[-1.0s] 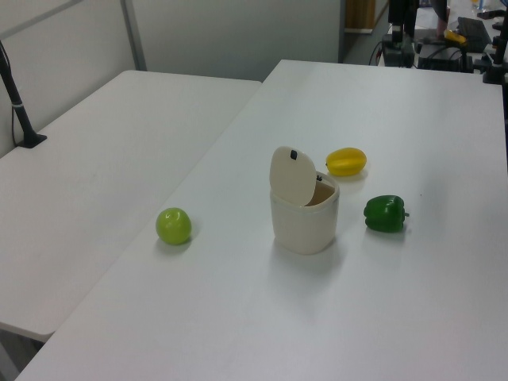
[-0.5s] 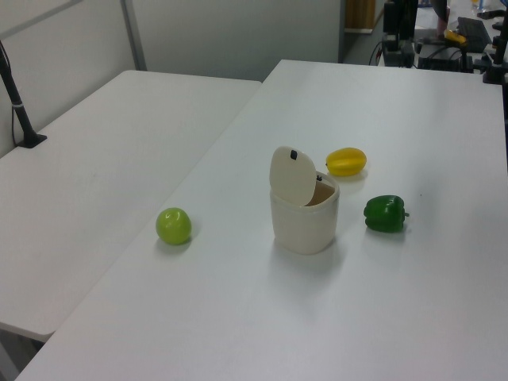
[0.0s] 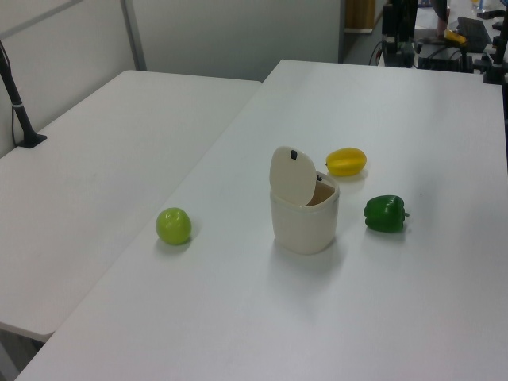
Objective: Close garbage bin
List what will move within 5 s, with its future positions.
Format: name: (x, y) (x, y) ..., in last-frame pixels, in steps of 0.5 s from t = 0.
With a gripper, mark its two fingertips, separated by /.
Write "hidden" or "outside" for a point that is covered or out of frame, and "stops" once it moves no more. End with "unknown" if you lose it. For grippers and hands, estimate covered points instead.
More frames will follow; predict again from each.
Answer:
gripper: (404, 42)/(393, 53) (406, 37)/(394, 48) (408, 33)/(396, 44) (413, 26)/(400, 36) (407, 38)/(399, 44) (399, 50)/(398, 50) (368, 65)/(368, 65) (326, 67)/(326, 67) (302, 81)/(302, 81) (296, 119)/(296, 119) (288, 138)/(288, 138)

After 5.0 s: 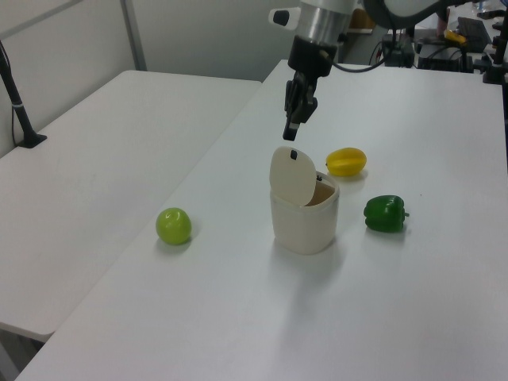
cream garbage bin lid: (293, 175) (293, 175) (295, 175) (301, 178) (304, 184) stops
gripper: (287, 138)/(288, 138) (287, 155)/(287, 155) (288, 156)/(288, 156) (302, 161)/(302, 161) (311, 165)/(311, 165) (317, 173)/(317, 173) (318, 176)/(318, 176) (318, 176)/(318, 176) (317, 155)/(317, 155) (350, 95)/(350, 95) (377, 67)/(372, 71)

